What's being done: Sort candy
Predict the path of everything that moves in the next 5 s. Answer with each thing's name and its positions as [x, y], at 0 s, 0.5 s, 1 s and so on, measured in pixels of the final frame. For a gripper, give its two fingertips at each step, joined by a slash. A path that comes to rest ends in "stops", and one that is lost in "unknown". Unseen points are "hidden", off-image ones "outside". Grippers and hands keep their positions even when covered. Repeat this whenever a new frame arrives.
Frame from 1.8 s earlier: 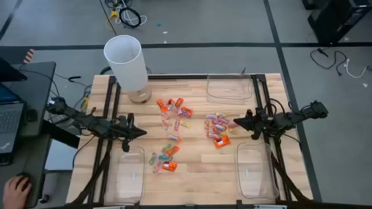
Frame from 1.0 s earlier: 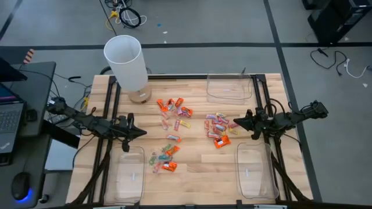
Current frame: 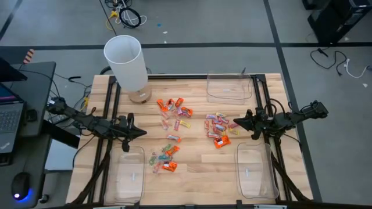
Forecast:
robot's left gripper: [147, 133]/[147, 134] [147, 133]/[147, 134] [147, 133]/[147, 134] [147, 133]/[147, 134] [145, 130]/[145, 130] [135, 120]/[135, 121] [136, 110]/[136, 110] [146, 117]/[146, 118] [154, 122]/[154, 122] [152, 121]/[152, 121] [157, 120]/[157, 121]
robot's right gripper: [233, 121]/[233, 121] [233, 121]/[233, 121] [233, 121]/[233, 121] [234, 120]/[234, 120] [234, 120]/[234, 120] [236, 118]/[236, 118] [241, 110]/[241, 110] [239, 108]/[239, 108] [233, 104]/[233, 104] [219, 98]/[219, 98] [216, 91]/[216, 91]

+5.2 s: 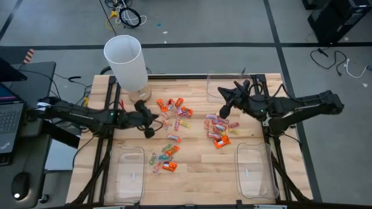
robot's left gripper: [159, 116]/[159, 116] [162, 124]/[162, 124] [162, 122]/[162, 123] [163, 122]/[163, 122] [162, 121]/[162, 121] [160, 120]/[160, 121] [158, 118]/[162, 120] [159, 118]/[162, 121] [158, 121]/[160, 122] [159, 122]/[159, 122] [161, 123]/[161, 123]
robot's right gripper: [218, 89]/[218, 89] [208, 98]/[208, 98] [198, 101]/[199, 100] [194, 106]/[195, 105] [195, 105]/[196, 105] [203, 99]/[203, 98] [206, 99]/[206, 98] stops

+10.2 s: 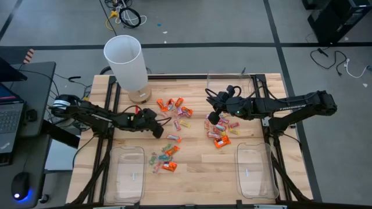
pink wrapped candy: hidden hidden hidden hidden hidden hidden [163, 139] [143, 157] [129, 161] [133, 167] [134, 165]
robot's left gripper: [157, 121]/[161, 124] [157, 121]/[161, 125] [157, 121]/[162, 125] [158, 123]/[159, 124] [162, 124]/[162, 124] [164, 122]/[164, 122] [163, 132]/[163, 132] [145, 154]/[145, 154] [133, 153]/[133, 153] [135, 156]/[135, 156] [138, 155]/[138, 156]

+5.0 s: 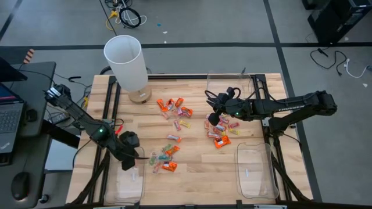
robot's left gripper: [138, 155]/[138, 156] [138, 154]/[139, 156] [140, 155]/[140, 158] [142, 161]/[142, 164] [143, 163]/[143, 166] [156, 157]/[155, 161] [165, 124]/[166, 127] [165, 117]/[167, 119] [164, 117]/[165, 119] stops

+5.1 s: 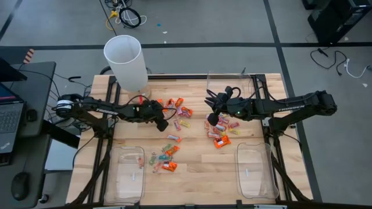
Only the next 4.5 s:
pink wrapped candy: [164, 115] hidden hidden hidden hidden hidden hidden [169, 129] stops
robot's left gripper: [162, 114]/[164, 116] [166, 112]/[168, 114] [164, 113]/[166, 115] [163, 117]/[165, 119] [165, 126]/[166, 128] [167, 127]/[168, 129] [168, 118]/[170, 121] [165, 119]/[167, 121] stops

